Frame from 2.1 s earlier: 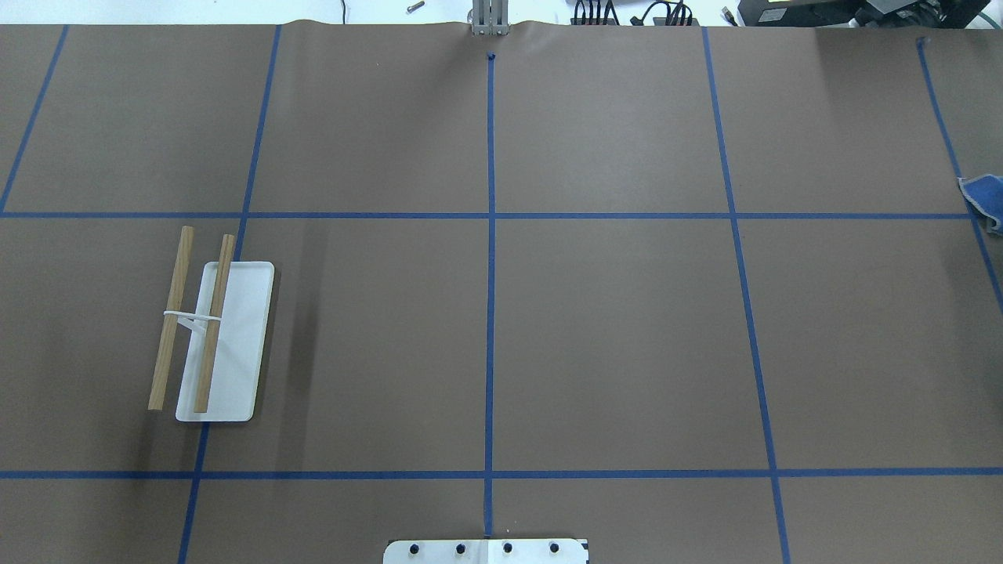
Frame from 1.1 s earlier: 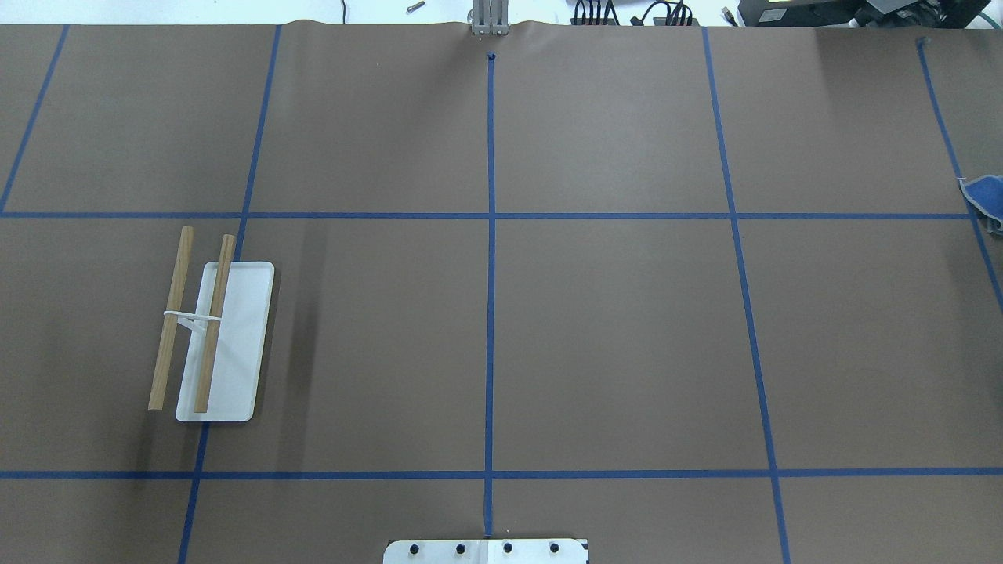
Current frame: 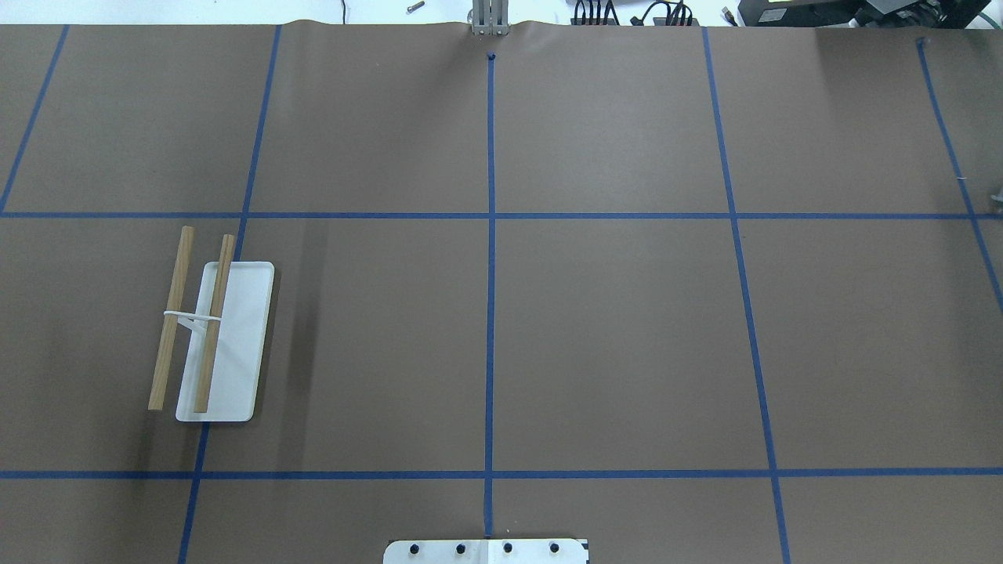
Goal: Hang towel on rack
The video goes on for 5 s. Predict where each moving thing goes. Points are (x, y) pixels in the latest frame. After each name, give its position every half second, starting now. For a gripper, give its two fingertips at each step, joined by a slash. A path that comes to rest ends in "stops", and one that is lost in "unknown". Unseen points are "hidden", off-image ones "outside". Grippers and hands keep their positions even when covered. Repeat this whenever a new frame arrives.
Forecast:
blue and grey towel: (1000, 201) (992, 132) (910, 126) (773, 150) (641, 177) (562, 205) (515, 229) (479, 238) (464, 240) stops
robot's left gripper: outside outside outside outside (65, 118)/(115, 111) (235, 164)/(289, 143) (326, 197)/(381, 170) (398, 230)/(453, 196) (421, 226)/(471, 190) (431, 225)/(475, 193) (442, 231)/(479, 205)
robot's right gripper: outside outside (948, 94)/(949, 93) (797, 121)/(798, 120) (658, 152)/(659, 151) (583, 186)/(584, 185) (525, 222)/(525, 221) (498, 234)/(499, 232) (492, 240)/(492, 238) stops

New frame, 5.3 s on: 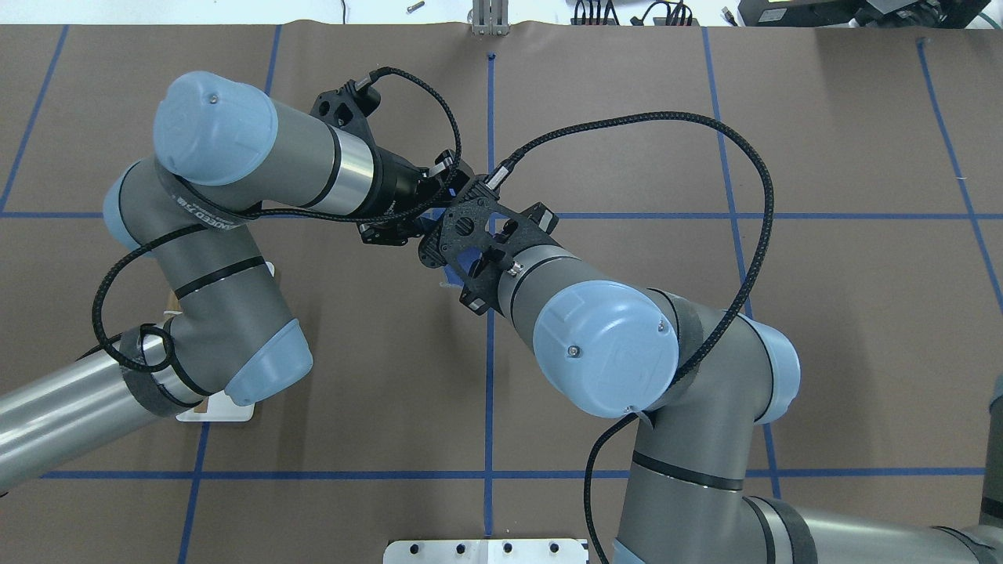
blue and grey towel: (461, 244) (470, 250) (472, 251) (458, 246) (401, 235) (336, 242) (284, 246) (218, 277) (197, 279) (181, 281) (188, 285)
robot's left gripper: (453, 226)/(472, 213) (460, 220)/(461, 219) (460, 220)/(461, 219) (446, 212)/(447, 211) (395, 201)/(396, 200) (307, 192)/(308, 191) (230, 213)/(231, 213) (159, 247)/(160, 247) (97, 254)/(98, 254) (73, 250)/(109, 251) (1, 223)/(63, 230)
robot's right gripper: (488, 244)/(488, 243) (490, 250)/(491, 249) (483, 254)/(494, 242) (509, 224)/(563, 182) (600, 161)/(656, 127) (690, 112)/(745, 90) (810, 108)/(862, 85) (840, 115)/(890, 90) (868, 130)/(920, 107) (918, 150)/(973, 130) (991, 191)/outside

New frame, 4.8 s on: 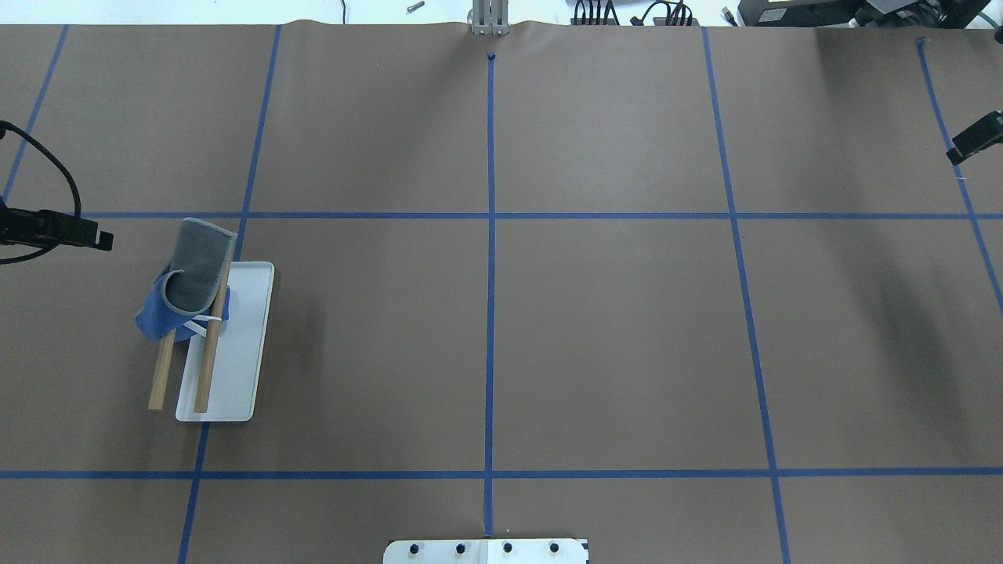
robot's left gripper: (30, 235)/(90, 239) outside outside outside outside stops
robot's right gripper: (968, 174)/outside outside outside outside outside outside outside outside outside outside outside

